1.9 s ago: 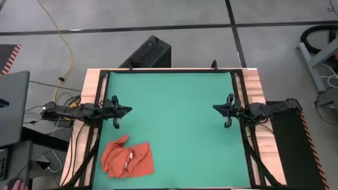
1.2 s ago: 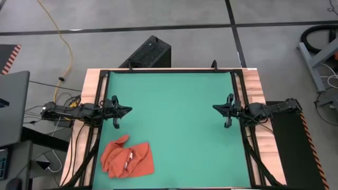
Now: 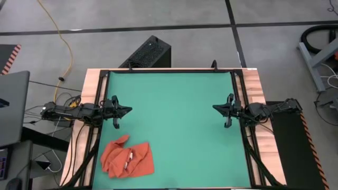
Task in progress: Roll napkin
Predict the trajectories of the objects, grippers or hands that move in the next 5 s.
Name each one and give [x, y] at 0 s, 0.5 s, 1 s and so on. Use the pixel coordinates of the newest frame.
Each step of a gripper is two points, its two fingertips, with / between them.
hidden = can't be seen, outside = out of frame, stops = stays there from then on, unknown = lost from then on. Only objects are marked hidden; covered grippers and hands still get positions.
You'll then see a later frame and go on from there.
robot's left gripper: [132, 109]/[132, 109] [132, 108]/[132, 108] [131, 106]/[131, 106] [130, 102]/[130, 102] [130, 101]/[130, 101] [128, 98]/[128, 98] [126, 103]/[126, 104] [120, 103]/[119, 107] [125, 112]/[124, 116] [125, 114]/[124, 118] [125, 109]/[125, 113]
robot's right gripper: [212, 106]/[212, 106] [212, 107]/[212, 107] [212, 107]/[212, 107] [218, 101]/[218, 99] [216, 104]/[216, 102] [214, 106]/[214, 104] [219, 102]/[219, 98] [222, 98]/[221, 88] [174, 127]/[172, 117] [154, 153]/[152, 144] [153, 167]/[149, 159]

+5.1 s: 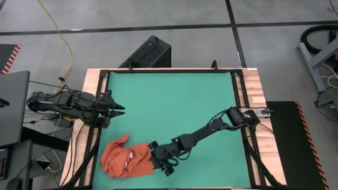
orange cloth napkin: [127, 159] [127, 159] [128, 157] [135, 148] [156, 119] [162, 111] [163, 108] stops
robot's left gripper: [125, 109]/[125, 112] [125, 107]/[126, 110] [125, 107]/[125, 111] [125, 109]/[125, 113] [133, 111]/[132, 114] [149, 123]/[150, 127] [150, 124]/[150, 124] [142, 104]/[142, 104] [158, 123]/[159, 125] [173, 119]/[173, 124] [172, 115]/[172, 119]
robot's right gripper: [152, 170]/[148, 162] [152, 171]/[147, 164] [151, 164]/[150, 161] [148, 136]/[148, 135] [164, 87]/[164, 87] [183, 80]/[183, 80] [183, 89]/[183, 89] [193, 100]/[193, 100] [193, 102]/[193, 102] stops

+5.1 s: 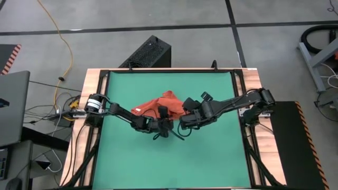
orange cloth napkin: [162, 107] [160, 109] [159, 103] [157, 94] [155, 86] [147, 85] [163, 110] [162, 116] [161, 121] [160, 126] [160, 126]
robot's left gripper: [171, 115]/[171, 118] [167, 118]/[167, 118] [151, 118]/[151, 118] [122, 87]/[122, 87] [114, 66]/[114, 66] [118, 68]/[118, 68] [130, 104]/[130, 104] [131, 134]/[131, 134] [130, 143]/[130, 143] stops
robot's right gripper: [192, 103]/[192, 103] [192, 103]/[192, 103] [193, 103]/[193, 103] [196, 92]/[196, 92] [201, 62]/[201, 61] [183, 83]/[183, 83] [184, 135]/[184, 134] [188, 156]/[189, 151] [184, 159]/[189, 150] [188, 161]/[193, 154] [185, 161]/[189, 154]

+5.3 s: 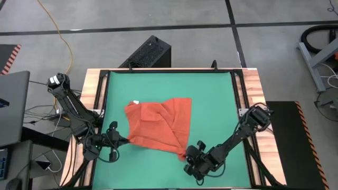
orange cloth napkin: [160, 126] [161, 127] [164, 123] [156, 117] [151, 97] [159, 99] [161, 106] [160, 113] [160, 120] [160, 123] [161, 124]
robot's left gripper: [130, 142]/[130, 142] [130, 141]/[130, 141] [127, 129]/[127, 129] [125, 106]/[125, 106] [109, 77]/[109, 77] [122, 91]/[122, 91] [128, 130]/[128, 130] [123, 103]/[123, 103] [121, 97]/[121, 97] [126, 105]/[126, 105] [128, 112]/[128, 112]
robot's right gripper: [184, 157]/[185, 155] [194, 154]/[194, 154] [202, 143]/[202, 143] [191, 113]/[191, 113] [197, 74]/[197, 74] [191, 96]/[191, 96] [194, 128]/[194, 127] [189, 101]/[189, 101] [191, 94]/[191, 94] [190, 106]/[190, 106] [191, 115]/[191, 115]

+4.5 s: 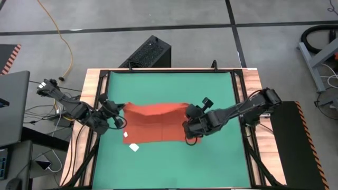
robot's left gripper: [126, 105]/[126, 105] [128, 112]/[128, 112] [129, 122]/[130, 123] [128, 133]/[128, 136] [131, 134]/[131, 138] [132, 135]/[132, 138] [132, 135]/[132, 138] [132, 135]/[132, 138] [132, 135]/[132, 138] [132, 137]/[132, 140] [132, 140]/[132, 143]
robot's right gripper: [190, 106]/[190, 106] [191, 115]/[191, 115] [190, 130]/[191, 126] [188, 136]/[191, 129] [187, 143]/[189, 136] [189, 142]/[191, 135] [192, 139]/[194, 133] [193, 135]/[193, 135] [198, 136]/[198, 135] [198, 137]/[199, 134] [196, 139]/[199, 134]

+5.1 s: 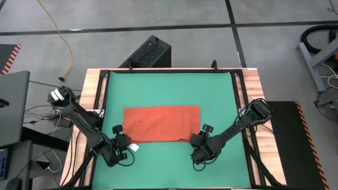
robot's left gripper: [132, 140]/[132, 143] [128, 138]/[128, 141] [127, 139]/[128, 142] [122, 135]/[123, 138] [125, 132]/[127, 135] [127, 115]/[129, 118] [128, 106]/[129, 109] [128, 100]/[129, 102] [129, 102]/[130, 104] [129, 105]/[129, 107] [131, 106]/[131, 106]
robot's right gripper: [196, 139]/[198, 134] [196, 139]/[198, 134] [195, 139]/[198, 134] [195, 140]/[197, 135] [191, 134]/[194, 129] [194, 121]/[197, 116] [189, 110]/[191, 105] [188, 109]/[190, 104] [189, 110]/[190, 105] [189, 110]/[190, 105] [187, 118]/[188, 112]

